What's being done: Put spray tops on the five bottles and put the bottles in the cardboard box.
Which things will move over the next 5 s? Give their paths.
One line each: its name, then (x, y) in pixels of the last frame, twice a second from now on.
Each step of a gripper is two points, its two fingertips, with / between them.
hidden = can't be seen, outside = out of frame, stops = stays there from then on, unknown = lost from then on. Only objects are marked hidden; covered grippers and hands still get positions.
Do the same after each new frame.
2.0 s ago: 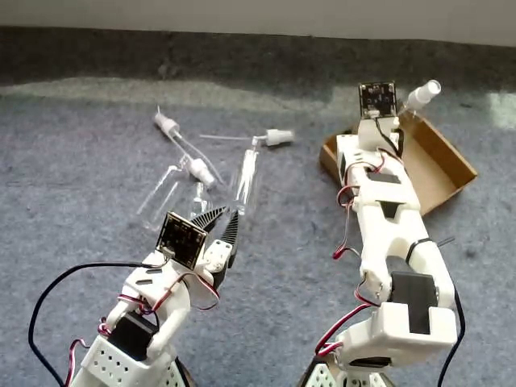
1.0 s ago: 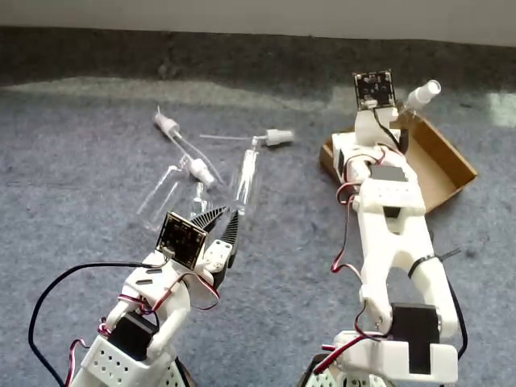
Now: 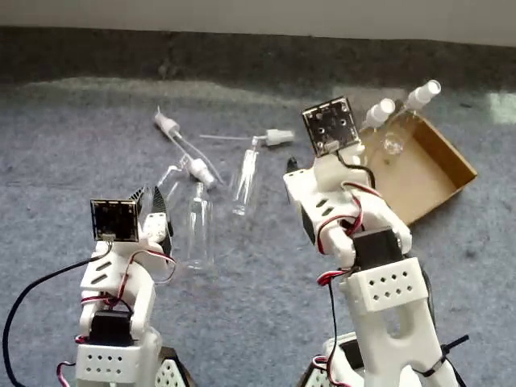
clear plastic bottle: (246, 178) (246, 178) (246, 178) (254, 177) (274, 176) (295, 168) (314, 182) (321, 223) (316, 246) (317, 252) (317, 253)
left gripper: (144, 187)/(156, 186) (138, 185)/(150, 185) (133, 184)/(144, 183) (130, 183)/(141, 182) (131, 182)/(142, 182) (135, 182)/(147, 181) (138, 182)/(150, 181) stops
right gripper: (291, 158)/(343, 145) (268, 164)/(313, 154) (246, 169)/(282, 164) (240, 172)/(271, 168) (258, 170)/(287, 166) (276, 158)/(306, 153) (293, 172)/(324, 166) (301, 216)/(331, 209) (298, 247)/(327, 238) (299, 257)/(328, 248) (299, 259)/(328, 249)

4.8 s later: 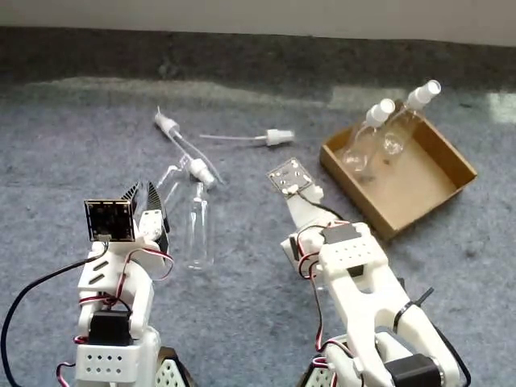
clear plastic bottle: (317, 253) (317, 253) (315, 253) (314, 253) (314, 253) hidden hidden (332, 256) stops
left gripper: (138, 182)/(150, 181) (148, 182)/(158, 182) (148, 182)/(158, 182) (148, 182)/(158, 182) (148, 182)/(158, 182) (153, 183)/(164, 183) (165, 184)/(177, 186) (192, 191)/(201, 195) (196, 190)/(204, 196) (201, 176)/(207, 184) (211, 159)/(218, 170)
right gripper: (299, 259)/(328, 249) (299, 259)/(328, 249) (298, 259)/(326, 251) (298, 260)/(326, 252) (298, 259)/(326, 251) (304, 247)/(334, 240) (312, 233)/(345, 229) (311, 241)/(345, 237) (309, 245)/(345, 241) stops

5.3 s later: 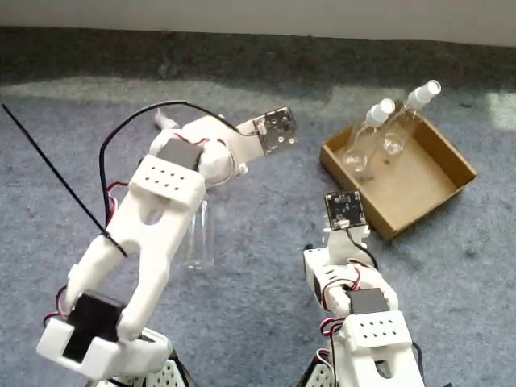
left gripper: (216, 150)/(223, 164) (234, 127)/(244, 148) (248, 128)/(258, 150) (261, 130)/(270, 151) (265, 133)/(272, 152) (263, 132)/(268, 145) (237, 114)/(244, 125) (196, 79)/(206, 87) (78, 69)/(92, 70) (14, 72)/(28, 70) (6, 92)/(20, 90)

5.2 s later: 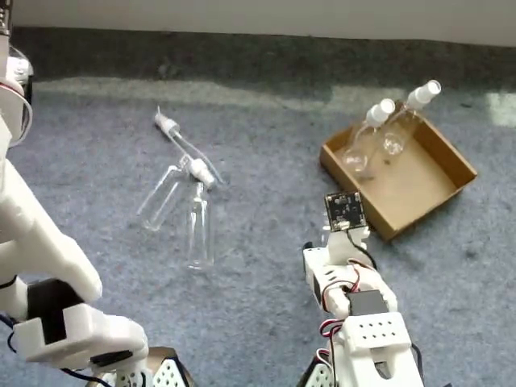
left gripper: (2, 101)/(17, 98) (16, 139)/(31, 139) (45, 180)/(59, 181) (64, 200)/(77, 201) (83, 219)/(95, 221) (77, 218)/(96, 220) (94, 216)/(109, 219) (119, 212)/(134, 216) (146, 207)/(161, 212) (172, 203)/(188, 208) (169, 200)/(188, 205)

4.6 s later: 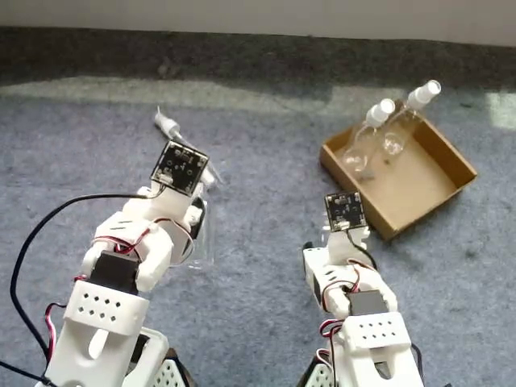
white spray top with tube: hidden hidden hidden (152, 216) (151, 218) (109, 223) (73, 223) hidden hidden hidden hidden
left gripper: (177, 202)/(193, 207) (167, 199)/(187, 204) (157, 197)/(180, 201) (148, 194)/(173, 198) (146, 200)/(168, 204) (101, 206)/(125, 207) (61, 206)/(88, 205) (62, 214)/(86, 213) (70, 224)/(92, 224) (76, 230)/(97, 231) (79, 232)/(102, 233)

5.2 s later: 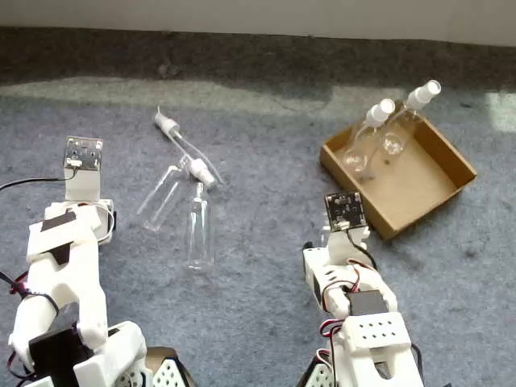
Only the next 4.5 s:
clear plastic bottle: (334, 250) (334, 250) (334, 250) (332, 249) (329, 248) (327, 246) (309, 230) (291, 214) (287, 216) (285, 223)
white spray top with tube: hidden hidden hidden hidden hidden hidden (104, 202) (123, 191) (135, 172) (175, 149)
left gripper: (79, 232)/(103, 232) (79, 236)/(103, 237) (79, 240)/(103, 241) (79, 233)/(102, 233) (78, 218)/(102, 216) (78, 204)/(101, 199) (96, 192)/(121, 189) (115, 178)/(143, 178) (126, 159)/(154, 159) (168, 135)/(198, 139)
right gripper: (309, 243)/(346, 238) (309, 243)/(346, 238) (309, 243)/(346, 238) (307, 242)/(344, 236) (304, 240)/(341, 234) (300, 238)/(338, 231) (280, 222)/(318, 212) (261, 204)/(301, 192) (257, 203)/(298, 190) (256, 210)/(296, 197)

